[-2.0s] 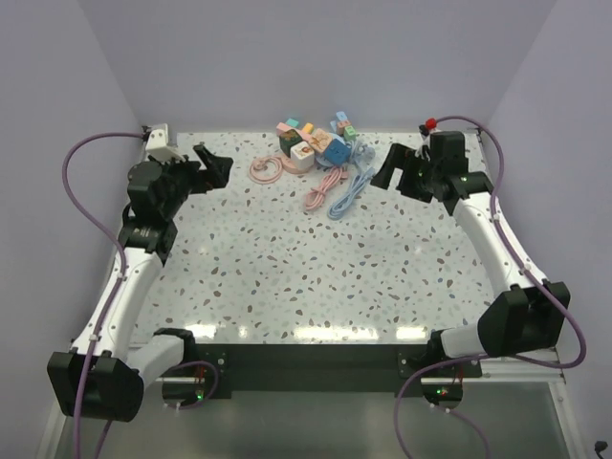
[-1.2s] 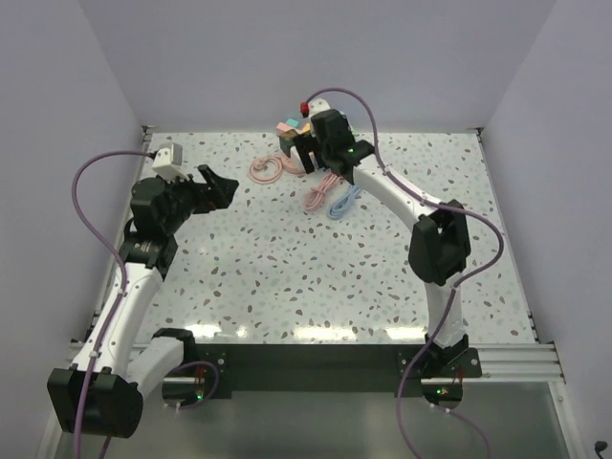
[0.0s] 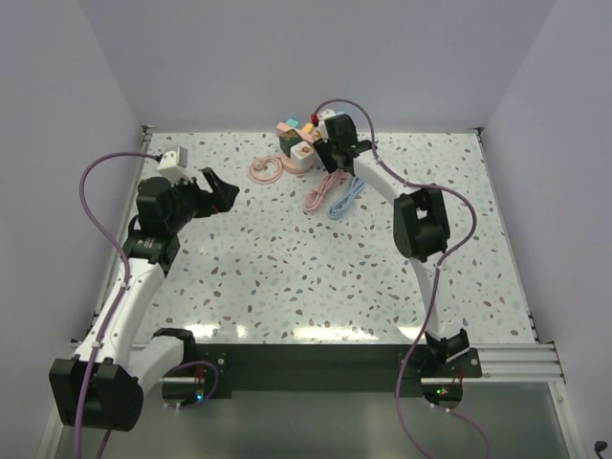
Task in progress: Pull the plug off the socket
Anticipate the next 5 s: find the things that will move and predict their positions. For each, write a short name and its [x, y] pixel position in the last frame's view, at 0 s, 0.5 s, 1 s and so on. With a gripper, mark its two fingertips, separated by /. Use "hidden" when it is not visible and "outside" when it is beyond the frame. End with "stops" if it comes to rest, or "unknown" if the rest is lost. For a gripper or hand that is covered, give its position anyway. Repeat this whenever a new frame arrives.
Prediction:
blue cube plug: hidden hidden [340, 244] [328, 250] [285, 304] [281, 322] [283, 311] stops
robot's left gripper: [209, 192]/[237, 188] [219, 198]/[245, 196] [233, 206]/[258, 205] [224, 209]/[251, 205] [216, 212]/[244, 206] [216, 216]/[244, 209] [215, 217]/[243, 210] [215, 218]/[243, 211] [213, 222]/[242, 215] [217, 227]/[245, 219] [221, 227]/[248, 218]
robot's right gripper: [332, 162]/[349, 151] [354, 137]/[378, 128] [338, 251]/[358, 241] [329, 257]/[348, 249] [286, 312]/[299, 302] [281, 332]/[291, 323] [281, 290]/[302, 272] [302, 160]/[331, 143] [309, 143]/[336, 131] [314, 142]/[336, 134] [319, 141]/[338, 136]

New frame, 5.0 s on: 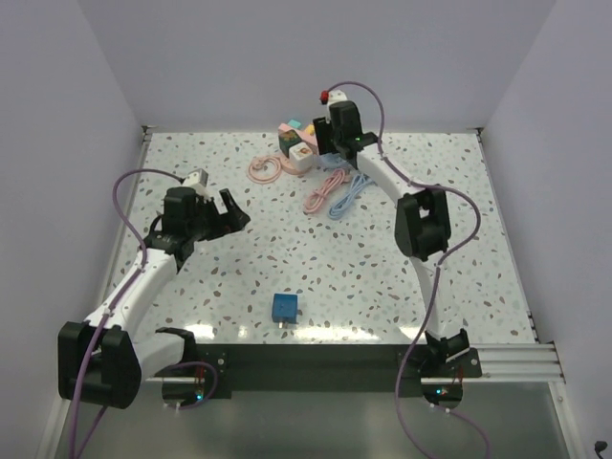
peach cube plug: hidden hidden [344, 231] [329, 226] [326, 217] hidden [341, 228] [325, 287] [318, 303] stops
round light blue socket: [335, 155] [354, 149] [342, 251] [325, 244] [318, 230] [323, 232] [307, 217] [285, 208] [220, 217] [155, 226] [152, 239]
robot's left gripper: [222, 226]/[248, 218] [243, 220]/[268, 217] [284, 224]/[305, 230] [299, 228]/[316, 237] [308, 235]/[314, 238] [312, 234]/[318, 235] [298, 225]/[306, 225] [284, 219]/[292, 218] [194, 216]/[202, 211] [153, 238]/[160, 229] [132, 263]/[152, 235]
robot's right gripper: [323, 143]/[342, 137] [350, 139]/[372, 133] [330, 239]/[349, 237] [319, 225]/[338, 226] [314, 220]/[333, 222] [324, 221]/[342, 225] [335, 236]/[354, 236] [321, 301]/[336, 294] [314, 315]/[327, 309] [311, 314]/[324, 307] [311, 314]/[333, 302]

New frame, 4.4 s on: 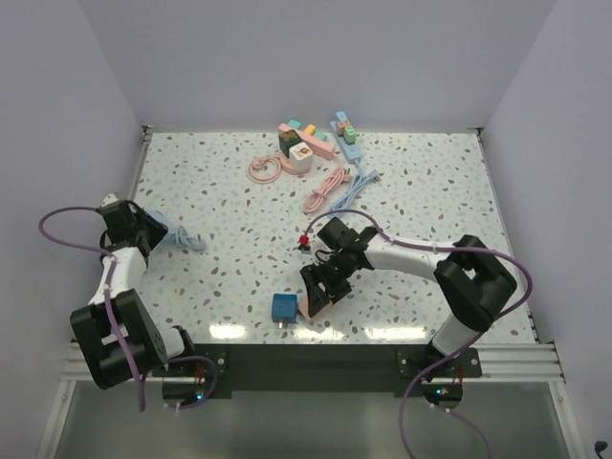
white cube plug: [300, 156] [300, 156] [300, 156] [300, 156] hidden hidden hidden hidden hidden hidden [302, 231]
dark green cube plug: [290, 142] [290, 142] [290, 142] [290, 142] [289, 142] [294, 160] [284, 229] [289, 227] [290, 226] [292, 219] [294, 211]
round light blue socket: [155, 225] [152, 237] [150, 250] [144, 252] [140, 251] [140, 250] [140, 249] hidden hidden [142, 250] [142, 250]
round pink socket: [295, 163] [295, 163] [295, 163] [295, 163] [295, 163] [299, 181] [290, 252] [295, 251] [297, 250] [297, 245] [297, 237]
robot's left gripper: [156, 236]/[163, 228] [131, 264]/[151, 237] [170, 232]/[195, 212] [229, 221]/[253, 213] [234, 223]/[258, 216] [234, 227]/[258, 219] [250, 228]/[273, 223] [283, 217]/[285, 217] [280, 240]/[280, 240] [272, 236]/[288, 234] [271, 242]/[288, 233]
robot's right gripper: [310, 314]/[324, 307] [311, 317]/[332, 305] [324, 254]/[352, 244] [304, 166]/[334, 156] [286, 161]/[310, 152] [294, 176]/[311, 170] [290, 257]/[305, 245] [295, 251]/[310, 240] [297, 249]/[313, 239] [295, 242]/[312, 235] [291, 231]/[309, 232]

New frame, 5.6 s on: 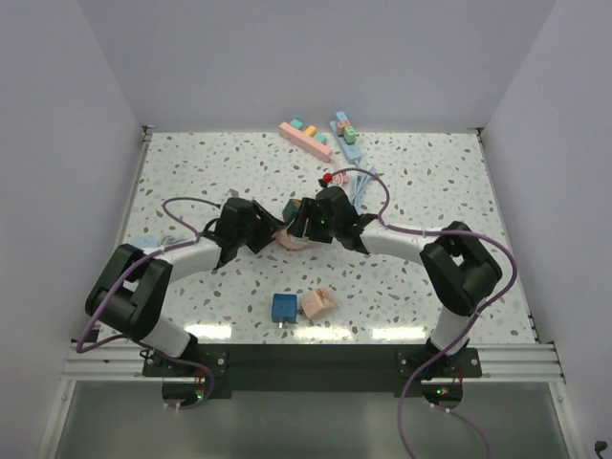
white cube plug: [300, 232] [300, 230] hidden hidden hidden [351, 306] [344, 296] stops
dark green cube plug: [294, 211] [294, 209] [289, 209] [295, 213] [301, 216] [302, 217] [302, 220] [301, 223] [298, 225] [299, 224] [308, 223]
robot's left gripper: [272, 238]/[284, 224] [281, 229]/[286, 223] [268, 226]/[274, 221] [264, 220]/[271, 215] [276, 224]/[283, 222] [277, 225]/[284, 223] [277, 225]/[284, 223] [276, 228]/[283, 226] [273, 228]/[281, 226] [271, 227]/[278, 224] [280, 230]/[287, 228]
robot's right gripper: [289, 231]/[306, 234] [290, 229]/[307, 233] [319, 202]/[338, 206] [341, 227]/[362, 228] [343, 300]/[362, 297] [334, 310]/[361, 303] [317, 244]/[347, 242] [295, 211]/[321, 222] [289, 217]/[313, 230] [287, 217]/[302, 228] [301, 219]/[318, 227]

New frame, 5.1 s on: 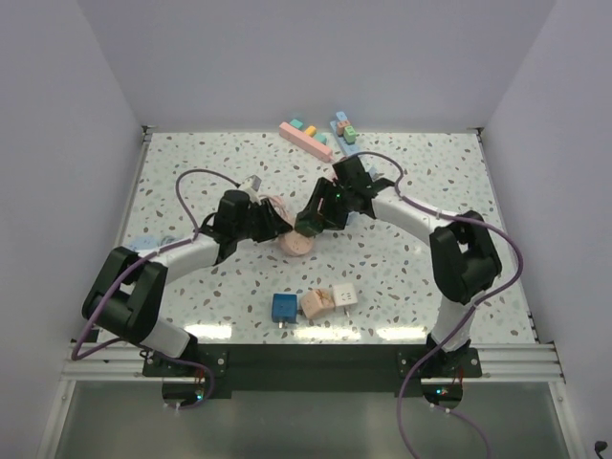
dark green cube plug: [309, 223] [313, 220] [320, 219] [346, 236] [369, 277] [368, 293] [378, 294] [387, 293] stops
round light blue socket: [142, 250] [142, 250] [142, 250] [142, 250] [144, 254] [144, 261] stops
round pink socket: [296, 242] [302, 239] [292, 236] [272, 227] [224, 224] [187, 226] stops
robot's left gripper: [281, 229]/[288, 227] [286, 225]/[293, 224] [284, 223]/[291, 221] [266, 220]/[274, 217] [214, 208]/[222, 203] [162, 225]/[169, 218] [155, 240]/[177, 217] [164, 226]/[187, 204] [199, 197]/[223, 186] [218, 199]/[242, 192] [220, 200]/[244, 192]
robot's right gripper: [303, 218]/[319, 226] [305, 217]/[322, 225] [311, 216]/[329, 221] [335, 229]/[355, 230] [363, 283]/[384, 282] [355, 295]/[375, 294] [349, 275]/[381, 272] [340, 218]/[374, 214] [312, 171]/[342, 170] [315, 159]/[338, 161] [325, 170]/[339, 171]

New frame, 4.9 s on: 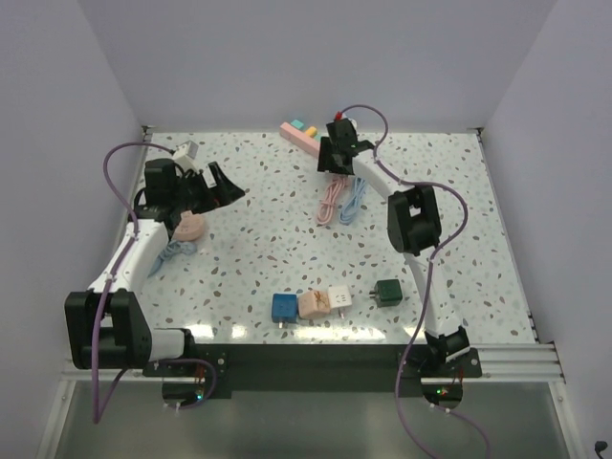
peach cube plug: [314, 305] [314, 305] [314, 313] [315, 316] [315, 316] [315, 316] [315, 316] [315, 317] [316, 322] stops
pink power strip: [306, 142] [307, 151] [275, 185] [269, 195] [275, 194] [278, 193] [279, 191] [285, 194] [291, 195] [293, 196] [297, 195]
small teal plug: [297, 125] [305, 132] [274, 166] [261, 177] [260, 177] hidden hidden [286, 167] [299, 169] [302, 170] [308, 168]
small yellow plug: [311, 132] [315, 141] [284, 177] [272, 183] [272, 179] hidden hidden [290, 180] [297, 187] [299, 188] [303, 186]
small mint green plug: [320, 139] [322, 150] [290, 186] [282, 190] [285, 185] [286, 187] hidden [297, 191] [302, 199] [303, 201] hidden
robot's left gripper: [220, 199]/[243, 192] [222, 200]/[245, 192] [221, 206]/[244, 196] [221, 205]/[245, 196] [254, 195]/[280, 183] [272, 206]/[294, 186] [282, 206]/[298, 188] [291, 214]/[298, 210] [292, 218]/[298, 216] stops
robot's right gripper: [322, 169]/[341, 171] [329, 185]/[329, 185] [281, 238]/[289, 237] [283, 202]/[312, 202] [304, 188]/[334, 190] [310, 194]/[340, 197] [314, 191]/[344, 195] [316, 192]/[344, 196] [300, 204]/[320, 205] [297, 205]/[304, 206] [304, 203]/[311, 204]

